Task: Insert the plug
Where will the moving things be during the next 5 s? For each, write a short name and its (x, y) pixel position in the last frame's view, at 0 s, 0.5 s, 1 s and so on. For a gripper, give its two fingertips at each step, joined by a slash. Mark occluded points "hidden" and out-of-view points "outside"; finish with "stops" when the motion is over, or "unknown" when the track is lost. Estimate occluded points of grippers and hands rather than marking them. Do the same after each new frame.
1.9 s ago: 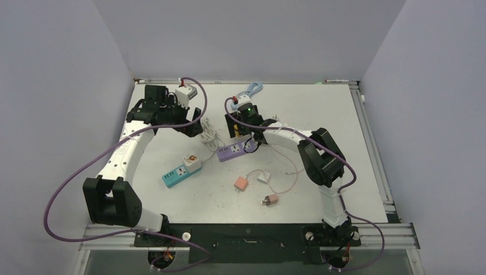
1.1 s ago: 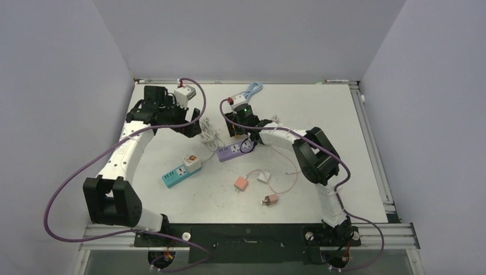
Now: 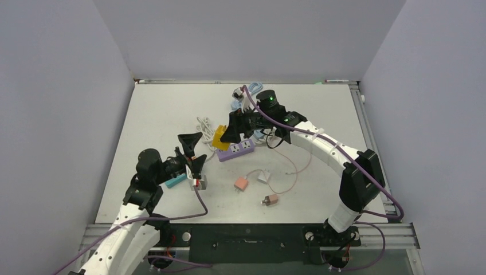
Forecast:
yellow cube plug adapter: (222, 137) (218, 143) (214, 149) (213, 146) (209, 132) (206, 118) (207, 119) (209, 121) (208, 120) (207, 120) (243, 104)
robot's left gripper: (202, 133)/(207, 154) (207, 135)/(209, 152) (211, 141)/(210, 158) (210, 142)/(210, 152) (206, 138)/(209, 148) (197, 113)/(208, 125) (207, 121)/(218, 131) (202, 120)/(214, 129) (201, 120)/(213, 129) (201, 118)/(213, 129) (201, 125)/(219, 144)
robot's right gripper: (222, 139)/(230, 132) (217, 147)/(225, 139) (213, 150)/(220, 141) (211, 149)/(219, 139) (235, 133)/(245, 121) (222, 134)/(234, 122) (218, 132)/(232, 124) (206, 123)/(223, 121) (208, 121)/(221, 122) (204, 123)/(216, 125) (244, 99)/(258, 102)

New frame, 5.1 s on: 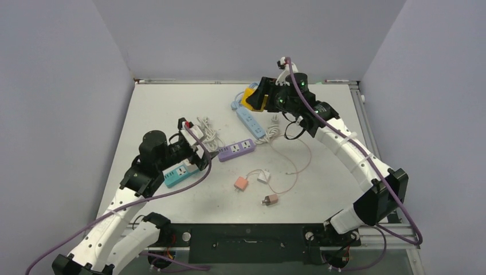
yellow cube plug adapter: (254, 100) (236, 121) (219, 143) (217, 146) (221, 140) (225, 134) (241, 135) (238, 141) (238, 143) stops
robot's left gripper: (203, 130)/(219, 151) (209, 128)/(219, 154) (213, 134)/(220, 159) (215, 136)/(220, 153) (213, 134)/(218, 150) (208, 127)/(220, 152) (193, 135)/(209, 152) (168, 126)/(189, 133) (165, 132)/(186, 136) stops
robot's right gripper: (247, 101)/(261, 102) (228, 141)/(237, 137) (217, 146)/(223, 141) (212, 147)/(219, 142) (211, 146)/(221, 142) (219, 139)/(228, 137) (241, 132)/(253, 129) (237, 141)/(249, 135) (233, 146)/(246, 138) stops

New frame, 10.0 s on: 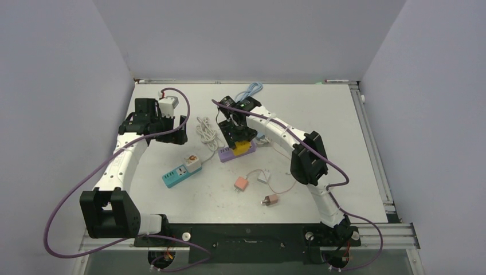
purple power strip: (237, 151) (237, 151) (237, 151) (237, 151) (237, 151) (237, 151) (237, 151) (237, 151) (237, 151) (240, 149) (245, 144)
light blue power strip: (251, 122) (251, 122) hidden hidden hidden (251, 122) (251, 122) (250, 122) (258, 113) (276, 110) (297, 125)
robot's left gripper: (166, 135)/(187, 139) (166, 136)/(187, 140) (167, 136)/(187, 140) (167, 136)/(187, 140) (167, 136)/(187, 139) (162, 130)/(183, 134) (157, 131)/(179, 135) (155, 133)/(177, 137) (155, 131)/(177, 135) (158, 129)/(180, 133) (163, 131)/(185, 136)
robot's right gripper: (234, 148)/(248, 142) (233, 148)/(247, 141) (232, 147)/(245, 140) (232, 149)/(245, 143) (231, 149)/(245, 144) (228, 149)/(247, 140) (244, 116)/(264, 111) (238, 126)/(257, 120) (249, 118)/(258, 117) (269, 108)/(280, 107) (301, 126)/(312, 128)

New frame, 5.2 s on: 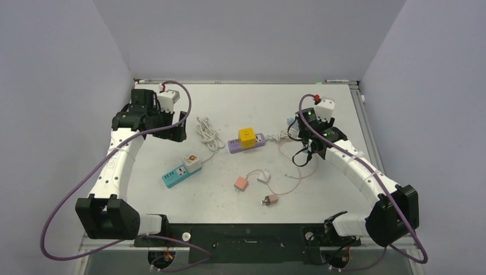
yellow cube plug adapter: (247, 137) (257, 134) (258, 134) (258, 134) (256, 134) (250, 133) (234, 134) (232, 135) (232, 135) (231, 135) hidden
purple power strip: (247, 143) (257, 139) (258, 139) (257, 139) (256, 138) (250, 137) (232, 139) (232, 140) (232, 139) (232, 139) hidden
light blue power strip: (304, 130) (307, 136) (324, 116) (325, 121) (325, 133) (321, 142) (299, 147) (280, 147) (277, 147) stops
robot's left gripper: (164, 131)/(186, 137) (183, 129)/(202, 139) (231, 119)/(243, 137) (259, 117)/(264, 136) (260, 125)/(264, 143) (251, 124)/(255, 135) (228, 126)/(237, 141) (226, 121)/(239, 137) (237, 128)/(247, 145) (247, 129)/(258, 145) (252, 134)/(263, 151)
robot's right gripper: (310, 131)/(321, 135) (299, 133)/(309, 136) (316, 107)/(326, 113) (322, 116)/(331, 122) (321, 134)/(331, 140) (315, 136)/(325, 142) (292, 144)/(301, 149) (273, 142)/(282, 147) (274, 134)/(290, 141) (281, 164)/(290, 166) (302, 159)/(305, 160)

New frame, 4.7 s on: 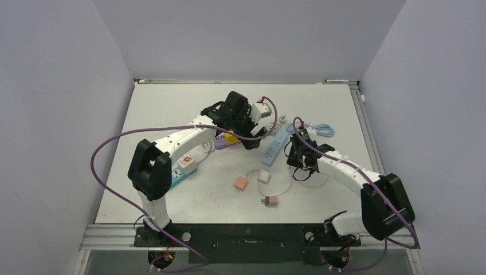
robot's left gripper: (248, 130)/(259, 146) (262, 137)/(271, 154) (266, 144)/(278, 160) (272, 148)/(277, 157) (274, 149)/(276, 158) (266, 151)/(268, 161) (263, 130)/(268, 150) (215, 94)/(232, 112) (194, 113)/(213, 125) (187, 121)/(207, 131) (184, 123)/(204, 133)
robot's right gripper: (289, 162)/(291, 162) (301, 161)/(312, 167) (315, 144)/(328, 152) (317, 139)/(330, 147) (315, 136)/(328, 145) (313, 136)/(327, 145) (310, 136)/(324, 145) (282, 150)/(303, 156) (269, 160)/(291, 162) (241, 174)/(263, 167) (231, 183)/(252, 174)

